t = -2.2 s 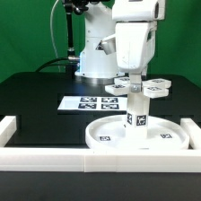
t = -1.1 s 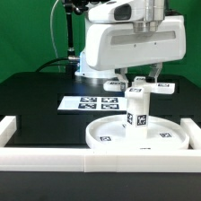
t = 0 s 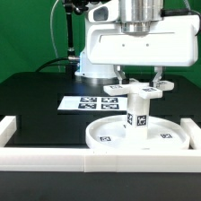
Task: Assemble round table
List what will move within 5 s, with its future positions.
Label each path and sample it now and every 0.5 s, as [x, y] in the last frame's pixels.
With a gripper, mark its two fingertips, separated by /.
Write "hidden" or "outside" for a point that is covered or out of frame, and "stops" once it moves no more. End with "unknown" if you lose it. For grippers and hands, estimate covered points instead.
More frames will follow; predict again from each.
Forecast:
gripper: [128, 89]/[151, 90] [131, 88]/[148, 90] [137, 88]/[143, 91] [141, 88]/[138, 92] [146, 87]/[136, 92] [150, 73]/[139, 77] [142, 75]/[148, 77] [135, 75]/[159, 76] [129, 77]/[163, 75] [130, 78]/[165, 74] [131, 79]/[160, 74]

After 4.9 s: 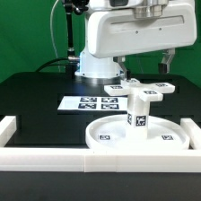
gripper: [130, 79]/[161, 74] [130, 81]/[153, 75] [133, 84]/[147, 77] [130, 91]/[144, 82] [130, 96]/[145, 87] [132, 94]/[142, 88] [129, 94]/[147, 89] [128, 92]/[152, 91] [129, 90]/[152, 92] [132, 90]/[149, 94] [139, 90]/[143, 95]

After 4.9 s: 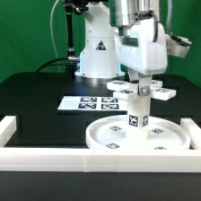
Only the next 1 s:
gripper: [137, 90]/[144, 95] [143, 89]/[139, 94] [145, 78]/[141, 83]

